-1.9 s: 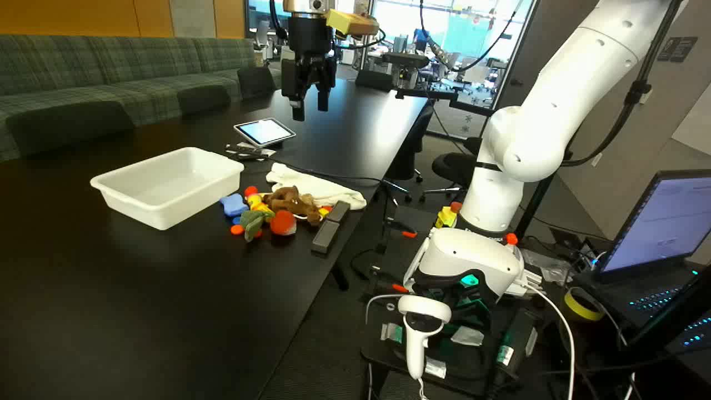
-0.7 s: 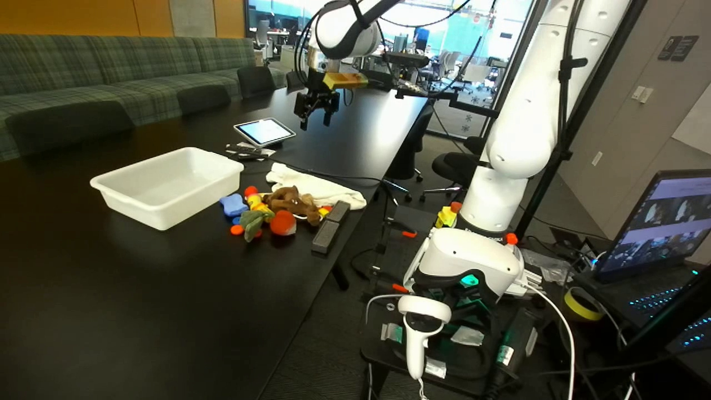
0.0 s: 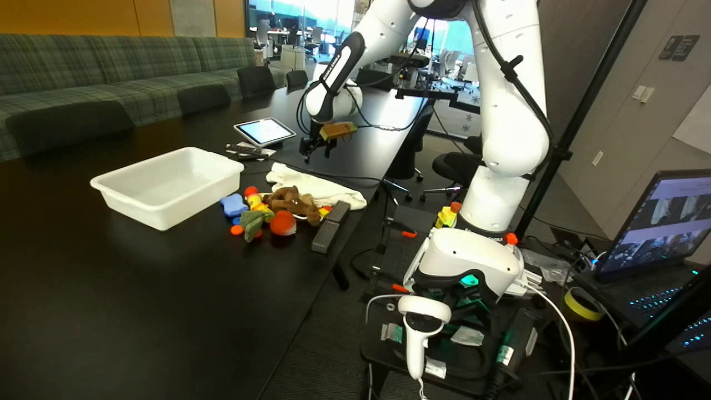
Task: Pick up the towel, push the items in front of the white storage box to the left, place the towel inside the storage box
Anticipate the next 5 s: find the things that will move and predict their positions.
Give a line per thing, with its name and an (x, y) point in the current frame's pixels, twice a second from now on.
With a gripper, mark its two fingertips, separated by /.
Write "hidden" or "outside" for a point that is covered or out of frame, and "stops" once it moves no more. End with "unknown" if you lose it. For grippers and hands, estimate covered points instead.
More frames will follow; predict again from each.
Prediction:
white towel: (314, 187) (314, 187) (314, 187) (316, 188) (323, 186) (334, 186) (346, 190) (354, 199) (350, 213) (344, 230) (332, 252)
red plush radish with green leaves: (270, 223) (270, 223) (270, 223) (270, 223) (270, 223) (270, 223) (270, 223) (270, 223) (270, 223) (265, 224) (253, 228)
dark grey eraser block: (325, 236) (325, 236) (325, 236) (325, 236) (325, 236) (325, 236) (325, 236) (325, 236) (317, 248) (309, 262) (302, 272)
dark grey eraser block: (337, 213) (337, 213) (337, 213) (337, 213) (337, 213) (337, 213) (337, 213) (337, 214) (327, 223) (306, 235) (277, 250)
gripper: (326, 157)/(308, 163) (321, 171)/(304, 176) (319, 181)/(303, 187) (317, 185)/(306, 189) (322, 187)/(319, 189) (338, 180)/(336, 181) (359, 179)/(357, 181) (369, 191)/(367, 193) (352, 207)/(351, 209) (339, 220)/(339, 222) (322, 242)/(322, 246)

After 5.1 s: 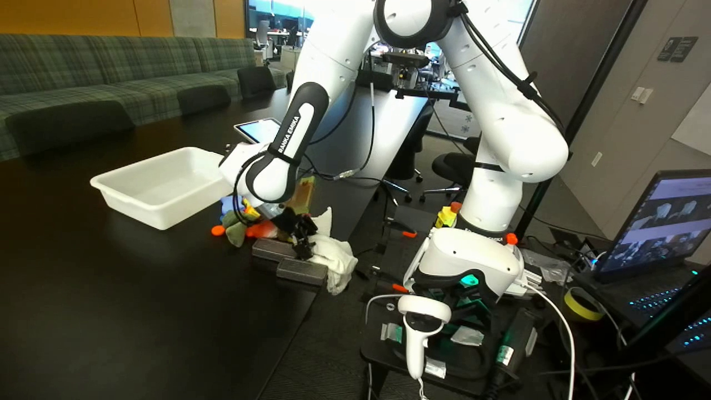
white towel: (330, 254) (308, 285) (293, 286) (303, 235) (312, 184) (309, 190) (305, 196) (299, 204) (283, 224) (267, 246) (247, 283)
brown plush animal: (284, 213) (282, 217) (281, 217) (281, 217) (281, 217) (281, 217) (281, 217) (277, 222) (254, 249) (230, 277) (183, 328)
red plush radish with green leaves: (251, 229) (250, 229) (250, 229) (250, 228) (250, 228) (250, 228) (250, 228) (244, 231) (215, 245) (185, 259) (149, 286)
dark grey eraser block: (301, 273) (271, 304) (256, 318) (256, 318) (256, 318) (256, 318) (256, 318) (255, 319) (252, 326) (250, 333) (249, 337)
dark grey eraser block: (273, 252) (254, 264) (246, 263) (246, 263) (246, 262) (246, 262) (246, 262) (242, 266) (222, 287) (199, 309) (136, 358)
small yellow block: hidden hidden hidden hidden (280, 248) (280, 248) (280, 248) (277, 253) (264, 277) (252, 301) (249, 312)
yellow tub with orange lid: (253, 212) hidden hidden hidden (253, 212) (253, 212) (253, 212) (249, 215) (229, 228) (209, 241) (196, 258)
yellow tub with purple lid: (250, 201) hidden hidden hidden (250, 201) (250, 201) (250, 201) (248, 202) (238, 209) (229, 216) hidden
red toy strawberry: hidden hidden hidden hidden (259, 191) (259, 191) (259, 191) (257, 194) (248, 207) (238, 221) (212, 247)
orange disc: hidden hidden hidden hidden (267, 277) (267, 277) (267, 277) (267, 279) (267, 292) (267, 305) (268, 309)
gripper: (319, 246)/(319, 250) (291, 274)/(290, 278) (277, 255)/(276, 259) (298, 197)/(296, 199) (315, 154)/(313, 155) (300, 154)/(297, 155) (310, 176)/(307, 177) (311, 195)/(309, 197) (298, 207)/(295, 209) (276, 233)/(273, 236) (253, 264)/(249, 268)

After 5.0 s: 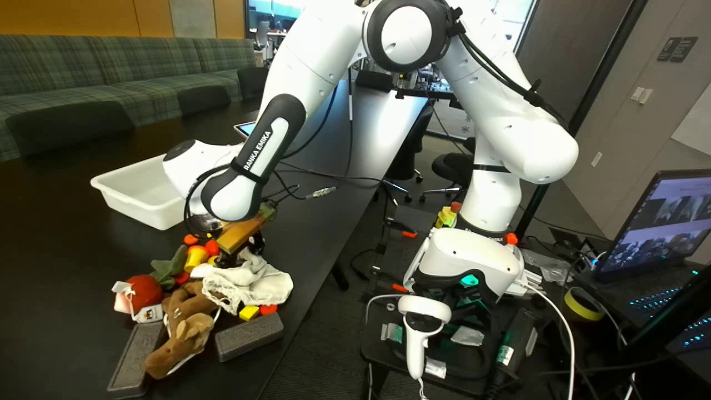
white towel: (247, 283) (238, 285) (261, 249) (276, 213) (277, 202) (274, 207) (271, 210) (260, 216) (247, 225) (224, 241) (204, 254)
brown plush animal: (183, 328) (171, 335) (172, 333) (172, 332) (172, 332) (172, 332) (172, 332) (172, 332) (172, 332) (172, 333) (173, 345)
red plush radish with green leaves: (149, 286) (137, 291) (137, 291) (137, 291) (137, 291) (137, 291) (137, 291) (137, 291) (136, 291) (134, 293) (121, 302)
dark grey eraser block: (136, 358) (119, 366) (118, 367) (118, 367) (118, 367) (118, 367) (118, 367) (118, 367) (118, 367) (117, 367) (112, 376)
blue sponge: hidden hidden (221, 207) (221, 207) (221, 207) (221, 207) (217, 209) (200, 216) (179, 226) (143, 240) (130, 246)
yellow tub with orange lid: (196, 258) (187, 263) (186, 264) (185, 264) (185, 264) (185, 264) (185, 264) (185, 264) (185, 265) (185, 270) (170, 294)
yellow tub with purple lid: hidden hidden (228, 216) (228, 216) (228, 216) (228, 216) (227, 217) (222, 221) (209, 231) (197, 250) (185, 272)
white rope: (207, 311) (206, 309) (213, 287) (219, 272) (220, 267) (220, 267) (220, 267) (220, 267) (220, 270) (220, 276) (213, 287)
red toy strawberry: (212, 247) hidden (204, 252) (204, 252) (204, 252) (204, 252) (204, 252) (204, 252) (206, 253) (216, 261) (220, 271)
gripper: (253, 264)/(249, 268) (235, 261)/(231, 264) (258, 216)/(254, 218) (281, 176)/(278, 177) (275, 172)/(271, 173) (267, 191)/(264, 192) (265, 194)/(261, 194) (245, 202)/(241, 202) (224, 213)/(220, 214) (189, 241)/(184, 242) (154, 280)/(147, 282)

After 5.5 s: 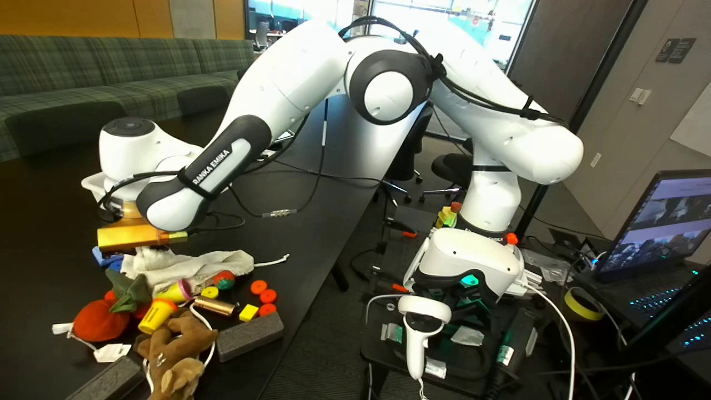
white towel: (184, 267) (200, 243) (244, 217) (297, 207) (299, 226) (294, 250) (284, 276) (261, 303) (232, 322) (204, 310) (185, 276)
brown plush animal: (174, 357) (174, 357) (174, 357) (174, 357) (174, 357) (174, 357) (174, 357) (167, 358) (145, 362) (134, 364) (134, 363)
dark grey eraser block: (249, 337) (249, 337) (249, 337) (249, 337) (249, 337) (249, 337) (250, 338) (241, 363) (234, 384) stops
dark grey eraser block: (107, 383) (107, 383) (107, 383) (107, 383) (107, 383) (107, 383) (107, 383) (102, 385) (80, 387) (69, 388) (69, 388)
small yellow block: (248, 313) (248, 313) (248, 313) (248, 313) (248, 313) (248, 313) (241, 318) (220, 338) (194, 357) (183, 362) (183, 361)
white rope: (207, 298) (207, 298) (207, 298) (207, 298) (207, 298) (207, 299) (202, 306) (194, 325) (179, 340) (174, 339) (183, 328)
orange disc: (267, 310) (267, 310) (267, 310) (267, 310) (267, 310) (267, 310) (266, 314) (252, 340) (233, 367) (226, 374) (226, 374)
gripper: (143, 257)/(136, 258) (188, 210)/(182, 211) (248, 179)/(244, 179) (311, 177)/(307, 178) (316, 215)/(313, 218) (303, 254)/(301, 258) (280, 287)/(279, 292) (244, 324)/(242, 330) (198, 344)/(194, 351) (165, 319)/(158, 324) (157, 240)/(150, 242)

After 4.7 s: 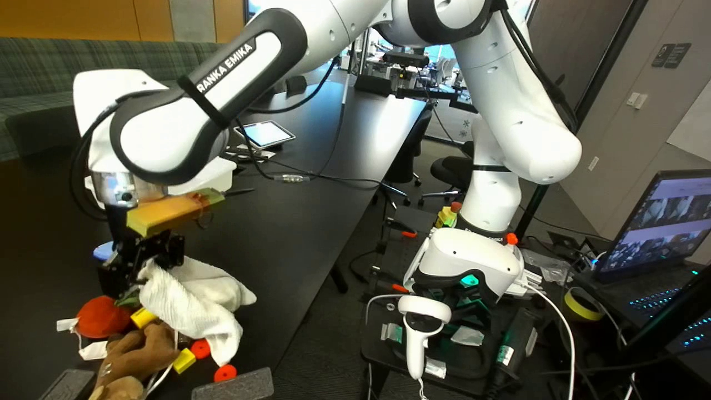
white towel: (196, 300) (183, 265) (217, 239) (274, 238) (335, 259) (357, 292) (350, 330) (325, 356) (287, 363) (249, 368) (219, 336)
dark grey eraser block: (233, 389) (233, 389) (233, 389) (233, 389) (233, 389) (233, 389) (233, 389) (231, 389) (225, 389) (217, 388) (182, 377)
white rope: (176, 336) (187, 324) (192, 319) stops
gripper: (158, 292)/(150, 296) (162, 222)/(155, 224) (214, 201)/(209, 202) (279, 205)/(277, 206) (347, 227)/(347, 229) (371, 272)/(372, 276) (372, 314)/(373, 320) (341, 358)/(340, 365) (305, 390)/(302, 397) (232, 348)/(227, 354) (178, 295)/(171, 299)

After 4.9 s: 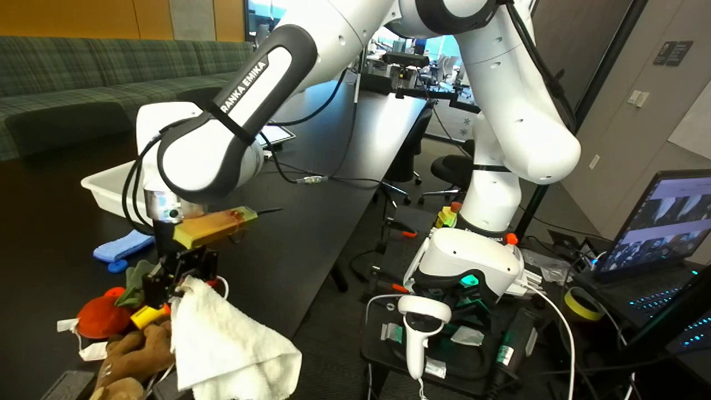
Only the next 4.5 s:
white towel: (230, 347) (189, 303) (133, 237) (120, 196) (117, 167) (142, 174) (158, 193) stops
red plush radish with green leaves: (116, 304) (113, 305) (99, 306) stops
dark grey eraser block: (183, 382) (179, 362) (194, 322) stops
white rope: (192, 317) (198, 311) (198, 302) stops
gripper: (192, 305)/(186, 308) (142, 268)/(135, 270) (113, 192)/(105, 192) (99, 131)/(91, 129) (112, 116)/(105, 113) (158, 126)/(153, 124) (196, 149)/(174, 148) (194, 144)/(156, 146) (213, 131)/(180, 135) (227, 134)/(199, 138)

